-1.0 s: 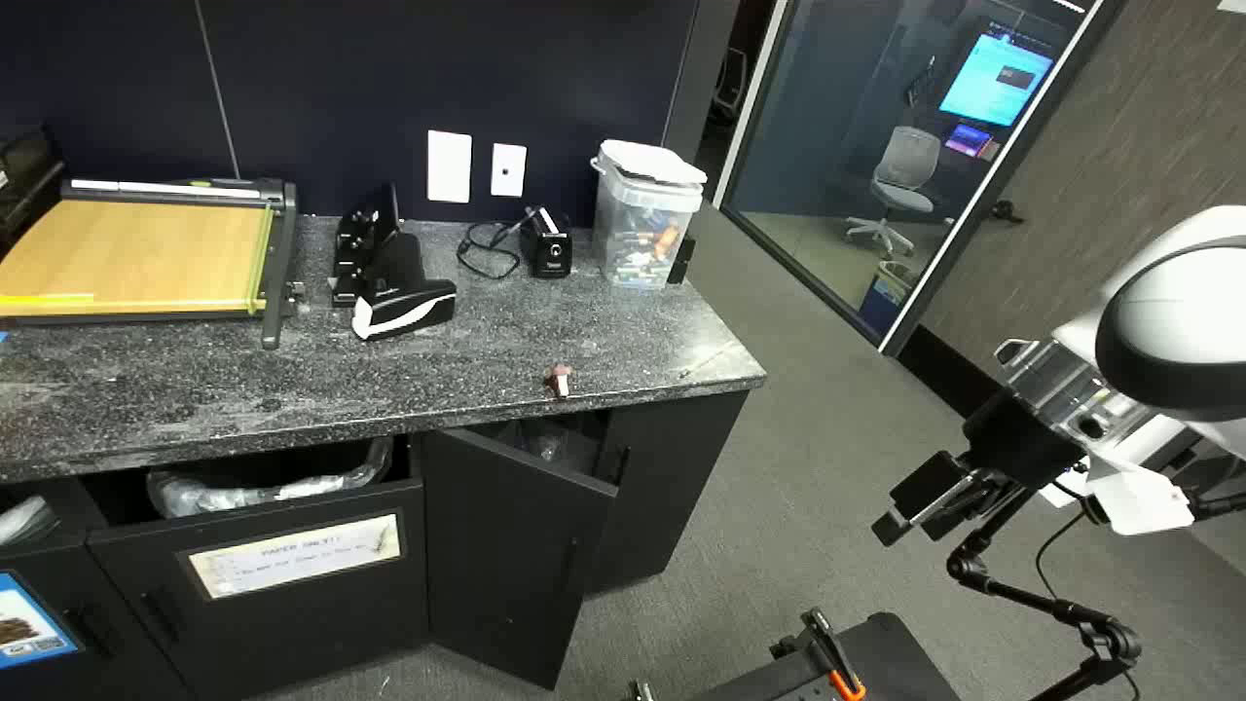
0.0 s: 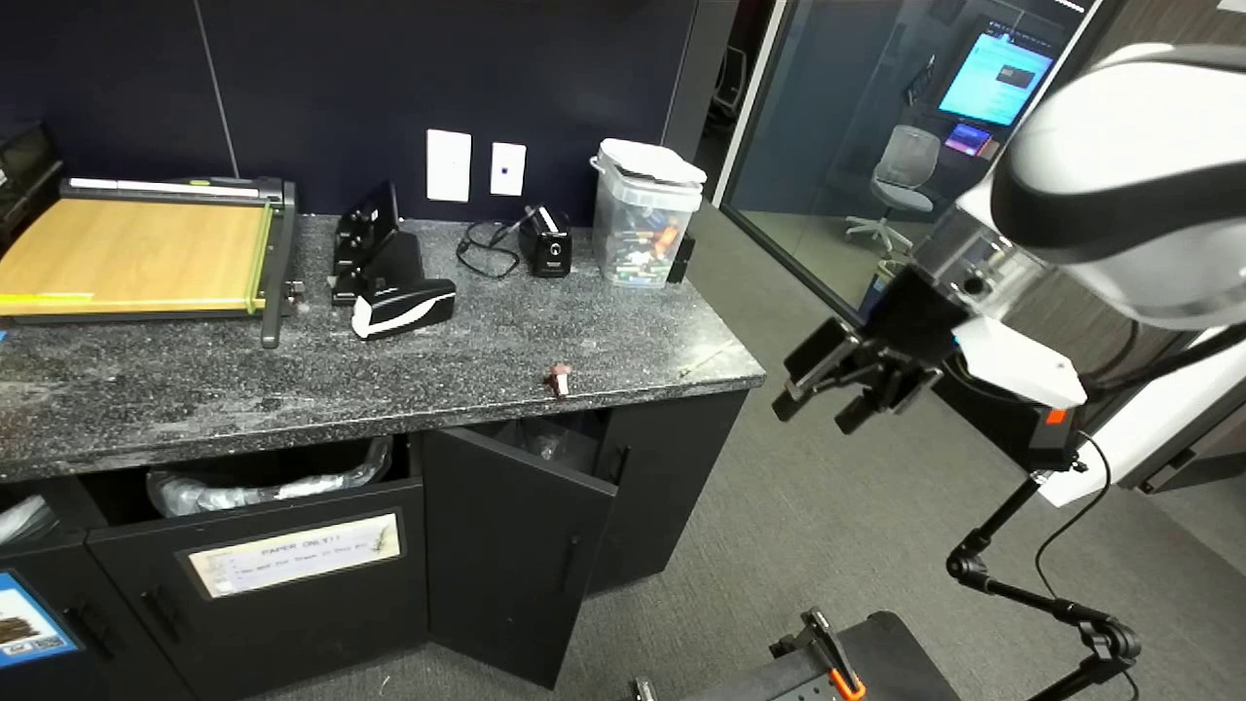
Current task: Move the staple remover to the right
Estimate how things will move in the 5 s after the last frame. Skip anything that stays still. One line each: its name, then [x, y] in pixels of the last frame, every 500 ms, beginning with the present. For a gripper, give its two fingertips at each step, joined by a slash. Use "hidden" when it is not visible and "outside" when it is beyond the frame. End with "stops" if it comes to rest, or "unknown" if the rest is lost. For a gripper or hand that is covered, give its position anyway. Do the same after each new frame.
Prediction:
red staple remover: [559, 380] [559, 380] [559, 380] [559, 380] [559, 380] [556, 376] [554, 373] [577, 349] [619, 329] [645, 338] [652, 354]
black robot gripper: [781, 413]/[843, 426] [676, 327]/[742, 348] [604, 306]/[670, 323] [557, 341]/[619, 354] [535, 376]/[596, 384] [539, 376]/[581, 381] [544, 376]/[567, 379] [569, 352]/[584, 355] [612, 331]/[625, 335] [638, 338]/[651, 344] [644, 353]/[657, 359]

